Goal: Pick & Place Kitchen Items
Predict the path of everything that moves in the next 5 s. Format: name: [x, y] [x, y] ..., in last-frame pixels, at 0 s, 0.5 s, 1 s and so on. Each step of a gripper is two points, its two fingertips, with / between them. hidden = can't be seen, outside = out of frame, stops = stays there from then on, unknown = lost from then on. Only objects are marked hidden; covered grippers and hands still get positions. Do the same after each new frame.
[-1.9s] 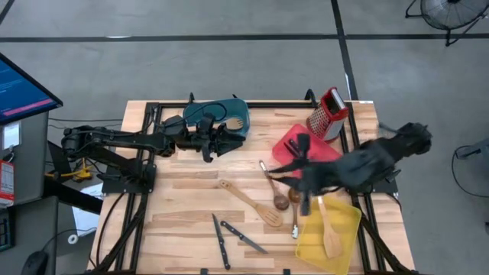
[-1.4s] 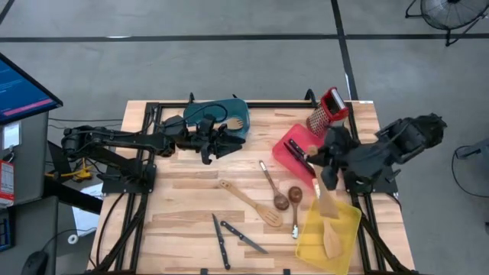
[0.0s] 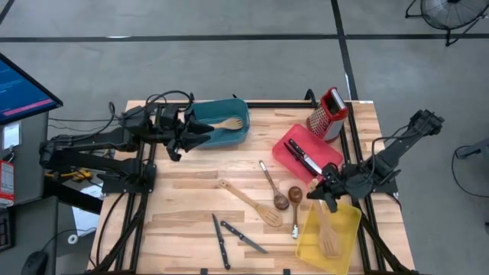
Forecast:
robot's left gripper: [214, 128]/[211, 136] [216, 132]/[213, 139] [216, 136]/[213, 144] [228, 166]/[223, 182] [242, 190]/[236, 204] [245, 192]/[239, 204] [242, 194]/[239, 201] [238, 197]/[237, 199] [232, 190]/[232, 190] [221, 189]/[218, 197] [222, 189]/[218, 201]
robot's right gripper: [307, 196]/[307, 195] [308, 197]/[308, 196] [307, 197]/[309, 192] [305, 192]/[307, 184] [304, 186]/[305, 176] [304, 186]/[304, 177] [304, 186]/[304, 176] [303, 185]/[303, 177] [302, 184]/[302, 176] [297, 189]/[298, 179] [296, 188]/[297, 179]

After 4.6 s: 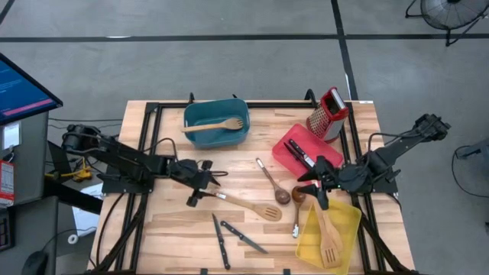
slotted wooden spoon: [251, 206] [251, 206] [252, 203] [249, 200] [246, 186] [204, 170] [134, 159] [175, 137] [229, 113] [226, 95] [220, 87]
robot's left gripper: [220, 188]/[216, 197] [222, 190]/[219, 201] [221, 194]/[220, 197] [218, 195]/[217, 197] [217, 188]/[216, 190] [195, 173]/[194, 176] [150, 170]/[147, 173] [185, 173]/[183, 176] [202, 130]/[204, 133] [190, 113]/[192, 115] [186, 107]/[189, 109]
robot's right gripper: [297, 189]/[297, 180] [296, 188]/[297, 179] [296, 188]/[297, 179] [296, 188]/[296, 179] [296, 191]/[295, 182] [311, 192]/[307, 181] [299, 190]/[297, 179] [299, 189]/[296, 179] [298, 189]/[296, 179] [296, 184]/[294, 174] [295, 185]/[294, 175]

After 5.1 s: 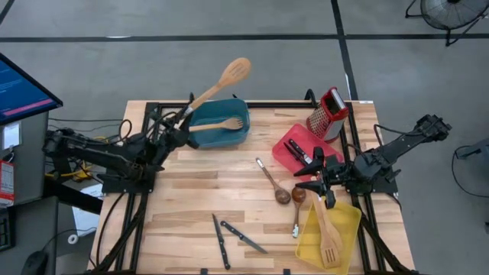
slotted wooden spoon: [219, 86] [224, 68] [220, 84] [217, 100] [214, 115] [212, 127] [213, 131] [213, 134] stops
robot's left gripper: [190, 109]/[192, 111] [189, 89]/[191, 92] [185, 97]/[187, 100] [185, 117]/[186, 120] [178, 125]/[179, 128] [182, 130]/[182, 133] [184, 130]/[184, 133] [188, 134]/[188, 137] [187, 128]/[188, 136] [212, 148]/[208, 162] [229, 196]/[222, 208]
robot's right gripper: [295, 185]/[294, 175] [293, 179]/[292, 169] [291, 176]/[291, 167] [292, 177]/[291, 168] [290, 171]/[291, 162] [290, 171]/[291, 162] [290, 171]/[291, 162] stops

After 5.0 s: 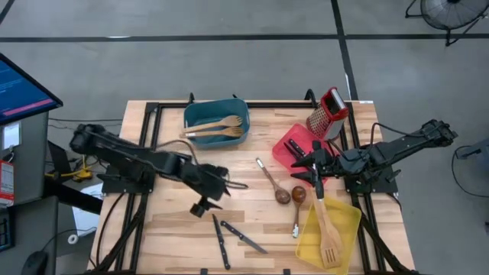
black-handled knife: [243, 237] [243, 237] [243, 238] [243, 239] [244, 239] [243, 240] [243, 239] [245, 207] [239, 183] [212, 161] [172, 152]
robot's left gripper: [229, 196]/[222, 208] [231, 218]/[223, 228] [228, 221]/[220, 230] [229, 219]/[221, 227] [229, 221]/[224, 226] [228, 223]/[225, 225] [228, 221]/[226, 223] [229, 197]/[227, 199] [219, 182]/[218, 184] [207, 160]/[207, 163] [172, 154]/[170, 158]

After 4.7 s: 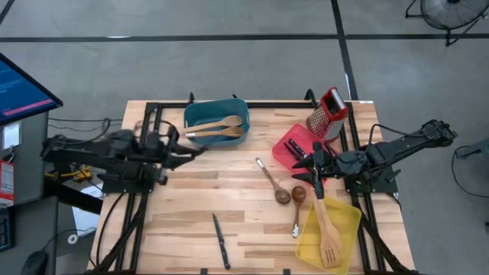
black-handled knife: [196, 152] [157, 152] [187, 125] [215, 96] [220, 91] [234, 93] [253, 106] [266, 120] [271, 128] [272, 132] [271, 133]
robot's left gripper: [197, 154]/[196, 158] [166, 154]/[164, 158] [201, 140]/[201, 144] [193, 103]/[196, 106] [191, 96]/[194, 98] [201, 96]/[203, 97] [226, 103]/[227, 105] [245, 121]/[245, 124] [250, 118]/[249, 121] [249, 127]/[248, 130] [249, 126]/[248, 129]
robot's right gripper: [292, 176]/[292, 167] [292, 176]/[292, 167] [292, 176]/[292, 167] [292, 176]/[292, 166] [291, 175]/[292, 166] [292, 175]/[292, 166] [292, 177]/[292, 168] [292, 178]/[292, 169] [292, 178]/[292, 169] [293, 144]/[295, 135] [269, 132]/[274, 119]

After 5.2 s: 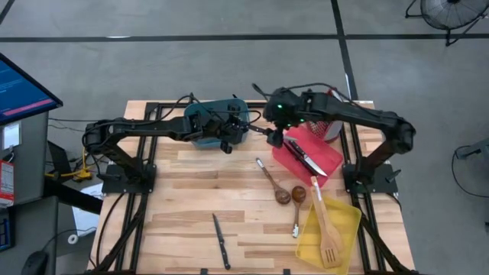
black-handled knife: [270, 133] [270, 133] [271, 133] [273, 133] [276, 131] [289, 133] [307, 145] [310, 150] [309, 151] stops
robot's left gripper: [249, 126]/[248, 129] [249, 127]/[248, 130] [250, 127]/[249, 129] [250, 126]/[250, 129] [250, 122]/[249, 127] [242, 114]/[242, 123] [202, 114]/[204, 121] [197, 119]/[199, 126] [199, 120]/[201, 127] [203, 122]/[205, 128] [213, 135]/[214, 144]
robot's right gripper: [264, 133]/[268, 121] [262, 135]/[264, 123] [261, 135]/[262, 126] [263, 133]/[263, 129] [264, 132]/[264, 129] [286, 123]/[287, 121] [299, 144]/[300, 142] [303, 146]/[305, 144] [303, 147]/[305, 144] [300, 149]/[303, 146] [294, 149]/[299, 143]

